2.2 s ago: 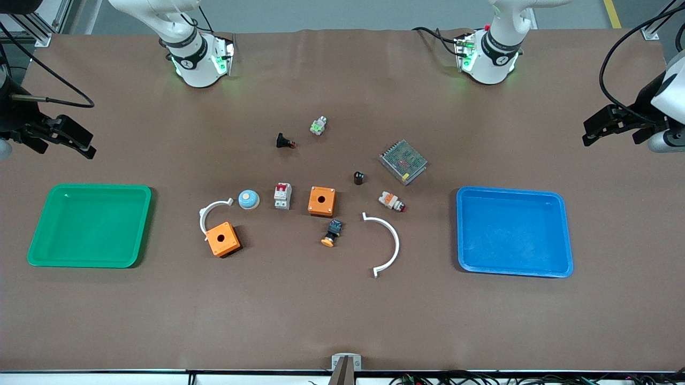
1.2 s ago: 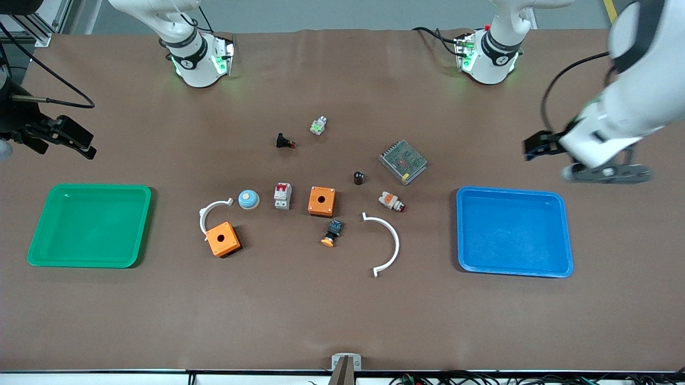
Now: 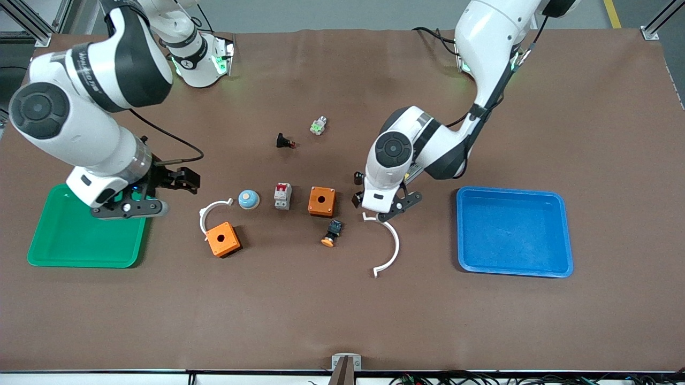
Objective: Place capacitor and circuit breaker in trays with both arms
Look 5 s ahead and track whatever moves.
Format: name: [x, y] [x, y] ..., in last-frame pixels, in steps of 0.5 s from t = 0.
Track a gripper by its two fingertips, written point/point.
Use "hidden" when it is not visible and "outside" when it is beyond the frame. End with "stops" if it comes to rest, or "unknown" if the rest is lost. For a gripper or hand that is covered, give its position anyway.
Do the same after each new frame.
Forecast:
small black capacitor: [359, 178] hidden hidden hidden hidden hidden hidden [489, 232] [534, 242] stops
white and red circuit breaker: [283, 196] [283, 196] [283, 196] [283, 196] [283, 196] [283, 196] [283, 196] [283, 196] [277, 191] [190, 185] [95, 186]
robot's left gripper: [363, 203]/[387, 189] [353, 198]/[372, 183] [353, 188]/[369, 175] [352, 183]/[366, 172] [352, 180]/[363, 171] [356, 185]/[364, 178] [409, 202]/[418, 195] [488, 228]/[497, 221] [536, 241]/[545, 234] [533, 240]/[541, 235] [527, 245]/[545, 234]
robot's right gripper: [156, 193]/[195, 190] [214, 193]/[250, 193] [249, 197]/[281, 198] [254, 195]/[284, 196] [266, 190]/[294, 191] [268, 193]/[296, 193] [272, 194]/[290, 195] [276, 195]/[287, 195] [268, 188]/[280, 188] [181, 183]/[197, 184] [76, 187]/[91, 188]

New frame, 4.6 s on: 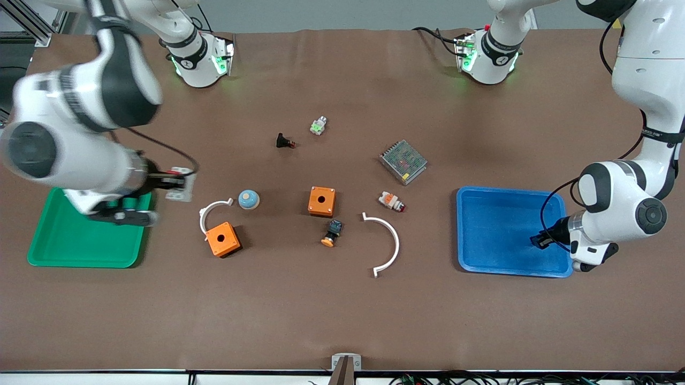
white and red circuit breaker: [180, 184] [85, 186] [76, 208] [71, 226] [77, 229] [81, 228] stops
robot's left gripper: [534, 240]/[542, 235] [529, 246]/[548, 235] [564, 249]/[597, 238] [602, 204]/[648, 195] [589, 153]/[637, 147] [591, 126]/[639, 122] [581, 112]/[629, 109] [573, 115]/[619, 113] [573, 118]/[618, 116] stops
robot's right gripper: [167, 183]/[182, 185] [67, 186]/[83, 188] [43, 209]/[58, 210] [57, 227]/[70, 227] [62, 230]/[74, 230] [68, 228]/[81, 228] [66, 227]/[84, 228] [34, 219]/[66, 219] [25, 187]/[65, 191] [26, 140]/[72, 143] [14, 123]/[61, 127]

